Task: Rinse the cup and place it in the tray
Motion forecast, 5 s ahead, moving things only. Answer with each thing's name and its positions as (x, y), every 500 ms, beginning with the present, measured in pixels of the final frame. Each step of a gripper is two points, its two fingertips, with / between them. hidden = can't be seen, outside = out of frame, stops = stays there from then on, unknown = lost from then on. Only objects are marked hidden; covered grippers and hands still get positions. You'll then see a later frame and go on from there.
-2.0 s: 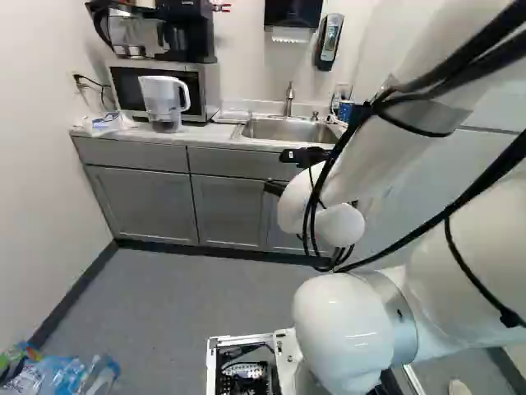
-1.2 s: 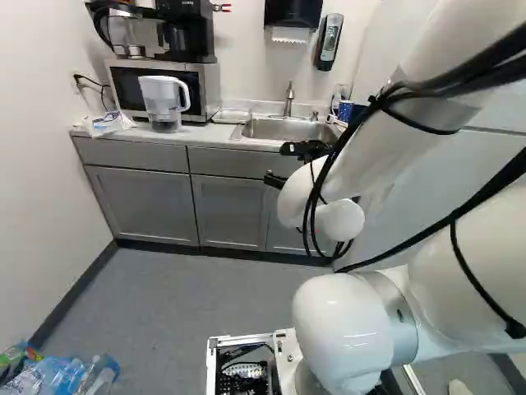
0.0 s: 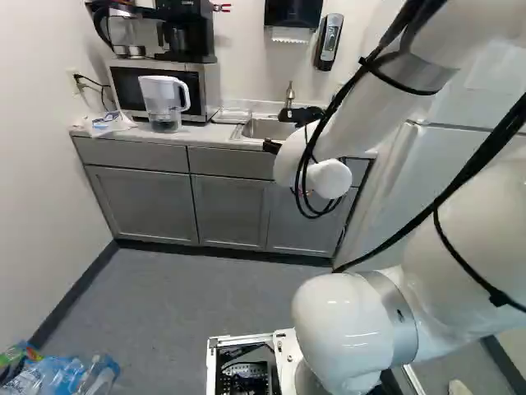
black robot gripper: (268, 144)/(334, 153) (268, 133)/(335, 142) (268, 124)/(336, 133) (268, 117)/(337, 126) (268, 110)/(337, 118) (268, 103)/(338, 110) (268, 95)/(338, 103) (268, 87)/(338, 94) (268, 80)/(338, 87) (269, 73)/(339, 80) (269, 67)/(340, 72)

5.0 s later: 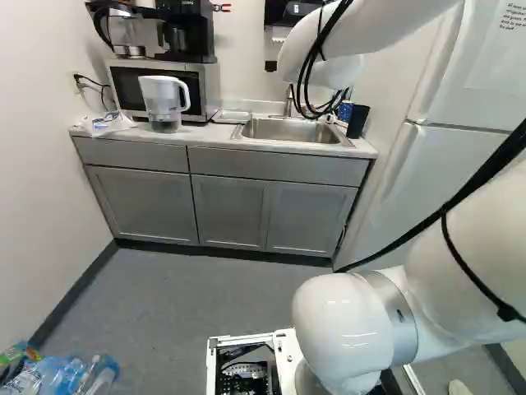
dark plastic cup: (358, 121) (358, 121) (358, 121) (358, 121) (360, 122) (362, 123) (354, 123) (343, 124) (345, 126) (354, 129) (354, 132)
metal faucet handle: (290, 87) (290, 87) (290, 87) (290, 87) (291, 88) (292, 88) (280, 87) (266, 86) (263, 87) (267, 89) (261, 90)

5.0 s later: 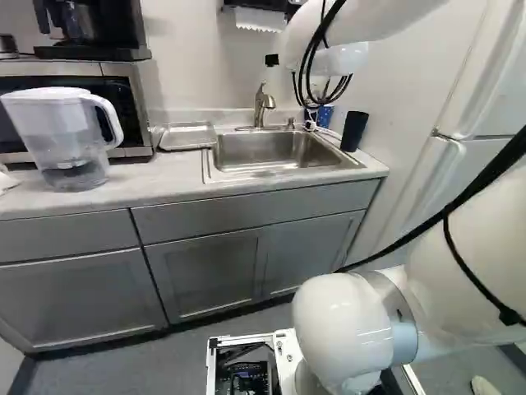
black robot gripper: (270, 61)/(341, 66) (270, 61)/(341, 66) (270, 61)/(340, 66) (270, 63)/(339, 67) (269, 66)/(334, 69) (267, 71)/(326, 74) (266, 76)/(319, 78) (264, 81)/(313, 82) (263, 89)/(308, 90) stops

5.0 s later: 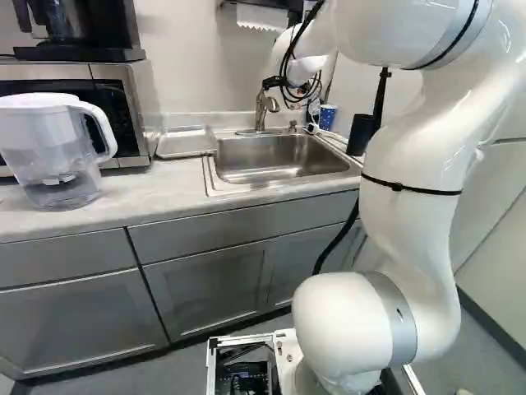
black robot gripper: (265, 88)/(307, 89) (266, 83)/(307, 84) (267, 80)/(307, 81) (268, 79)/(308, 80) (268, 79)/(311, 80) (266, 82)/(312, 83) (263, 92)/(310, 94) (261, 111)/(306, 113) (262, 128)/(303, 130) (264, 138)/(302, 139) (265, 138)/(302, 140)

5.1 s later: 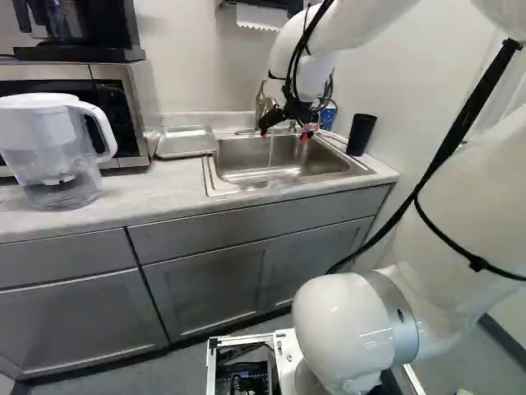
black robot gripper: (265, 138)/(302, 140) (267, 137)/(305, 139) (270, 137)/(308, 141) (271, 136)/(310, 142) (274, 134)/(312, 141) (278, 132)/(316, 140) (279, 127)/(317, 138) (285, 123)/(321, 137) (293, 116)/(327, 135) (298, 108)/(333, 130) (306, 102)/(339, 125)

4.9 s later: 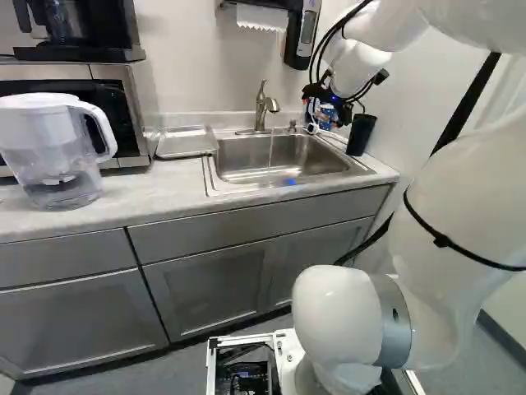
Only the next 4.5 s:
black robot gripper: (304, 102)/(338, 126) (311, 100)/(345, 122) (313, 101)/(348, 121) (315, 103)/(349, 122) (320, 107)/(353, 129) (326, 112)/(357, 135) (330, 116)/(360, 140) (335, 119)/(364, 144) (341, 123)/(371, 146) (346, 126)/(374, 149)

